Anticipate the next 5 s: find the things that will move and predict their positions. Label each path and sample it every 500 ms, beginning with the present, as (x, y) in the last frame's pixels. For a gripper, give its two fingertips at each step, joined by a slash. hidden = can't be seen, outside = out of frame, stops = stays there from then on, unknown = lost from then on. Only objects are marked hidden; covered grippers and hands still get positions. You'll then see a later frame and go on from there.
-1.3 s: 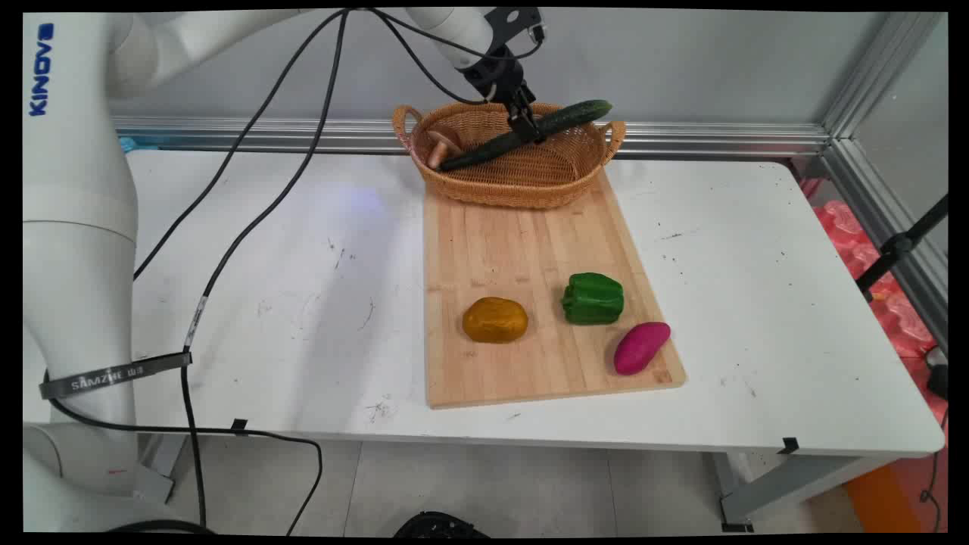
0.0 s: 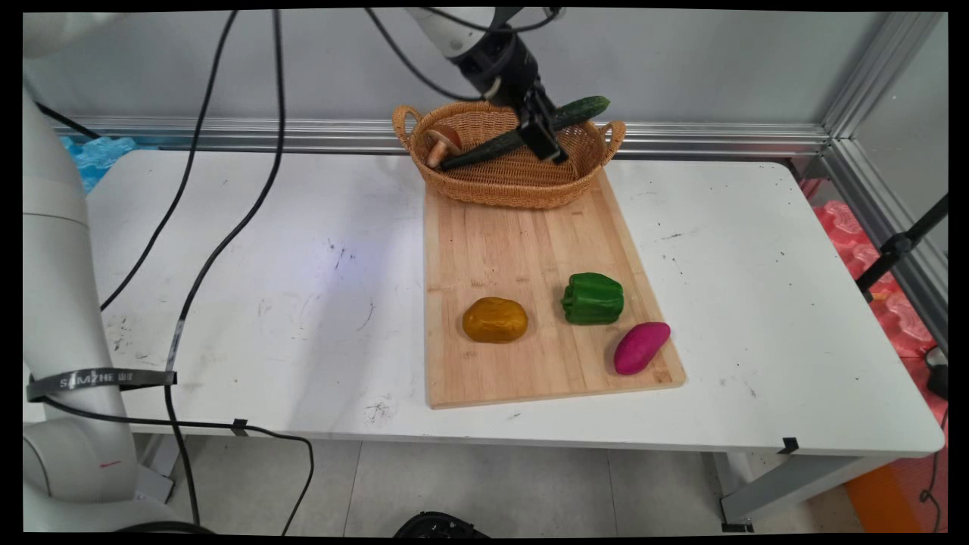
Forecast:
yellow-brown potato: (495, 319) (495, 319) (495, 319) (495, 319) (495, 319) (495, 319) (498, 321) (512, 301) (539, 239) (557, 180) (560, 149)
black robot gripper: (562, 160)/(554, 115) (519, 228)/(517, 177) (477, 295)/(480, 239) (479, 326)/(480, 267) (490, 338)/(488, 281) (500, 340)/(497, 287) (507, 338)/(502, 298) (520, 319)/(514, 282) (545, 257)/(537, 220) (564, 196)/(555, 159) (568, 164)/(560, 130)

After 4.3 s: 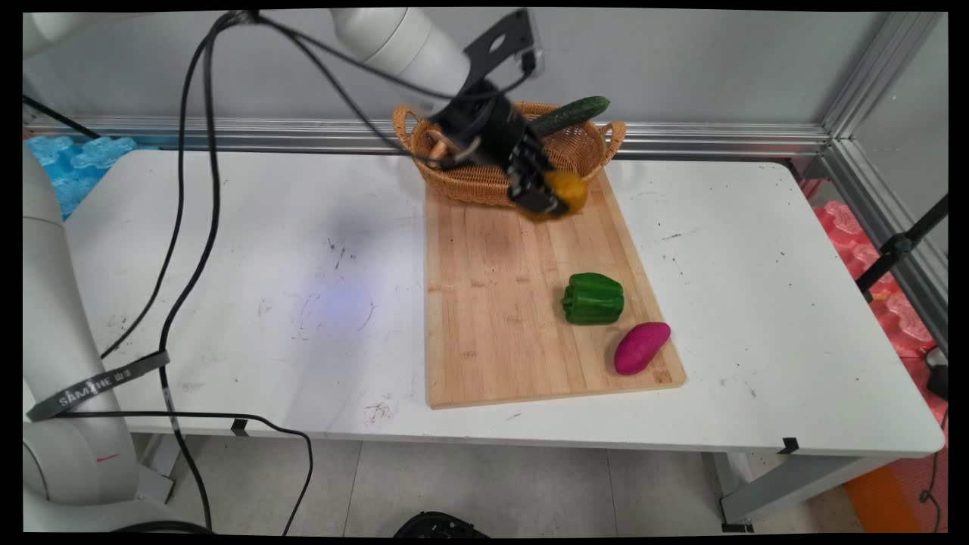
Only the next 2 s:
yellow-brown potato: (556, 194) (559, 164) (562, 133) stops
black robot gripper: (562, 210)/(553, 173) (566, 179)/(558, 144) (571, 147)/(563, 115) stops

